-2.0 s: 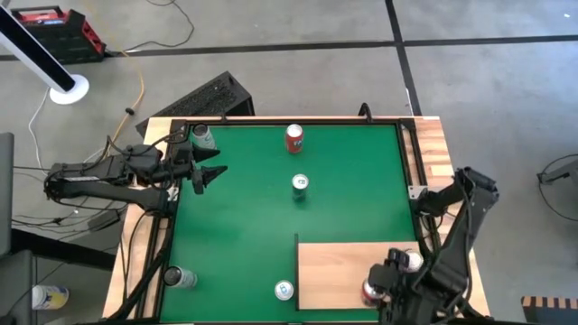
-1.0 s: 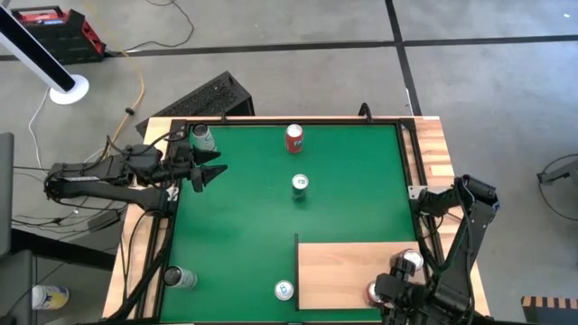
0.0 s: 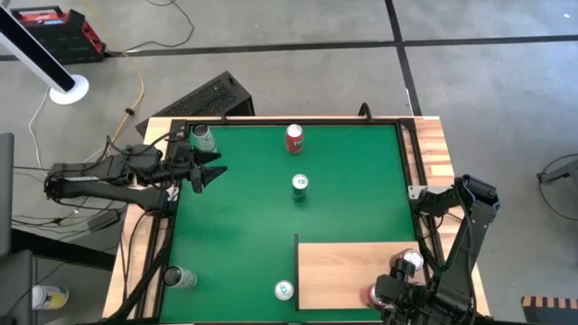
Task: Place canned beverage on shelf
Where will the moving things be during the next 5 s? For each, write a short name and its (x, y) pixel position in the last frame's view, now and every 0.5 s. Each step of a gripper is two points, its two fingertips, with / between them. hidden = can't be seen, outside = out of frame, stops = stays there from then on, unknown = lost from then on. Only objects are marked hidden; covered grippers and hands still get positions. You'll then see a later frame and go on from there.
robot's left gripper: (223, 155)/(228, 168) (223, 156)/(228, 168) (223, 157)/(228, 170) (223, 157)/(228, 170) (227, 160)/(232, 173) (230, 168)/(234, 183) (229, 160)/(234, 176) stops
robot's right gripper: (374, 305)/(380, 280) (380, 309)/(385, 284) (382, 309)/(386, 283) (381, 305)/(384, 278) (325, 225)/(330, 200) (290, 125)/(303, 112) (291, 122)/(308, 117) (285, 129)/(302, 124) (287, 131)/(304, 126) (285, 138)/(301, 133) (285, 140)/(299, 132)

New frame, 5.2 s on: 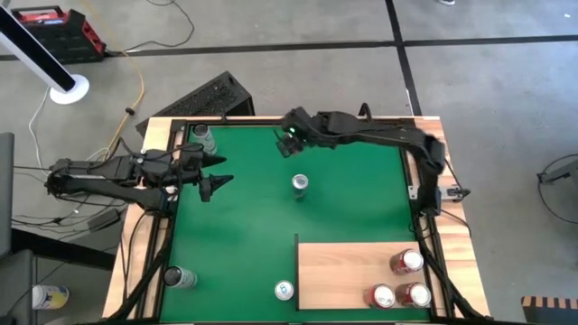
red soda can: (294, 139) (340, 197) (354, 243) (364, 249) (372, 248) (371, 249) (370, 251) (370, 251) (370, 252) (370, 253) (373, 260)
robot's left gripper: (227, 160)/(234, 176) (230, 163)/(235, 180) (230, 161)/(235, 177) (227, 155)/(235, 167) stops
robot's right gripper: (288, 137)/(302, 128) (334, 192)/(353, 187) (346, 246)/(365, 242) (365, 248)/(383, 242) (364, 246)/(385, 239) (362, 250)/(384, 241) (357, 231)/(374, 217) (361, 208)/(361, 208) (364, 224)/(364, 223) (371, 240)/(371, 239) (378, 249)/(378, 248)

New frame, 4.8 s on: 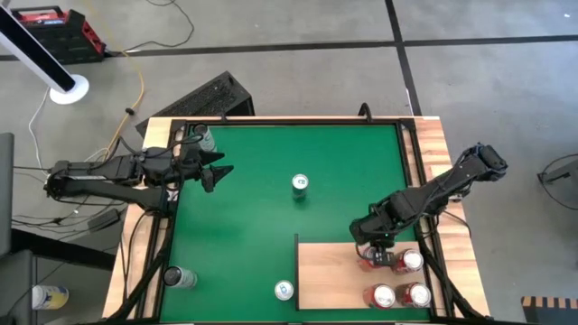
robot's left gripper: (226, 155)/(234, 167) (226, 155)/(234, 166) (226, 161)/(234, 174) (223, 165)/(231, 181) (223, 174)/(226, 193) (224, 172)/(227, 192) (225, 167)/(230, 185) stops
robot's right gripper: (374, 246)/(374, 246) (377, 241)/(377, 240) (335, 210)/(335, 209) (300, 174)/(302, 170) (292, 175)/(299, 167) (290, 174)/(299, 166) (289, 170)/(298, 161) (289, 176)/(299, 162) (291, 184)/(300, 167) (293, 187)/(303, 170) (294, 190)/(305, 174)

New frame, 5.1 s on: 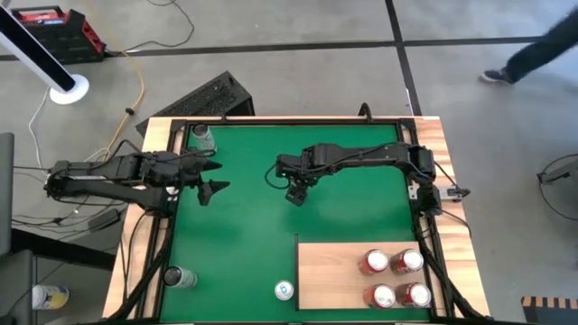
slim blue and silver can: (300, 187) (303, 188) (318, 212) (332, 250) (337, 279) (341, 287) (346, 291) (350, 294) stops
robot's left gripper: (223, 166)/(230, 183) (223, 166)/(230, 183) (222, 163)/(230, 179) (222, 148)/(231, 167) (223, 147)/(232, 166) (226, 153)/(236, 165) (234, 162)/(244, 175) stops
robot's right gripper: (297, 191)/(307, 174) (301, 189)/(308, 177) (321, 211)/(326, 197) (334, 254)/(339, 238) (341, 284)/(346, 267) (363, 303)/(364, 284) (357, 300)/(358, 280) stops

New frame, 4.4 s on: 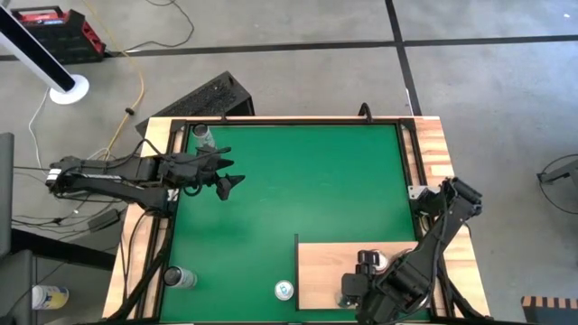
robot's left gripper: (236, 163)/(245, 177) (236, 163)/(245, 177) (236, 163)/(245, 177) (236, 163)/(245, 177) (236, 163)/(245, 177) (236, 163)/(245, 177) (236, 163)/(245, 177) (238, 169)/(246, 183) (258, 219)/(251, 242) (277, 259)/(267, 284) (292, 276)/(283, 300)
robot's right gripper: (353, 301)/(353, 282) (353, 300)/(354, 281) (352, 302)/(353, 279) (351, 307)/(352, 283) (349, 310)/(350, 286) (351, 311)/(351, 287) (349, 312)/(349, 288) (345, 306)/(345, 281) (339, 293)/(340, 269) (350, 296)/(350, 271) (367, 308)/(363, 282)

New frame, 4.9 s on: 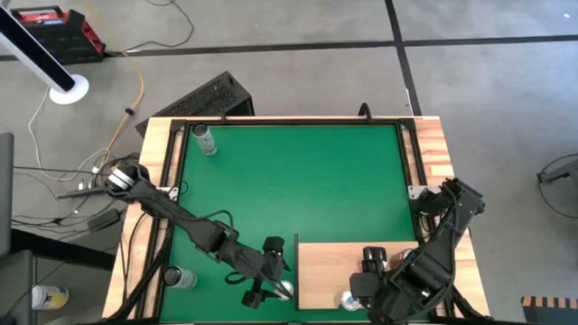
slim blue and silver can: (284, 290) (284, 290) (284, 291) (282, 291) (275, 290) (245, 257) (226, 236) stops
robot's left gripper: (290, 274)/(281, 298) (288, 283)/(278, 306) (289, 284)/(280, 308) (289, 286)/(280, 308) (280, 284)/(273, 299) (252, 254)/(243, 268) (232, 228)/(224, 243) (228, 230)/(221, 244) (229, 227)/(222, 244) (230, 225)/(222, 244) (233, 216)/(225, 239)
robot's right gripper: (363, 305)/(361, 280) (370, 309)/(366, 283) (369, 308)/(365, 282) (367, 306)/(363, 281) (363, 302)/(360, 276) (339, 285)/(341, 261) (312, 272)/(318, 250) (304, 266)/(311, 245) (308, 269)/(313, 248) stops

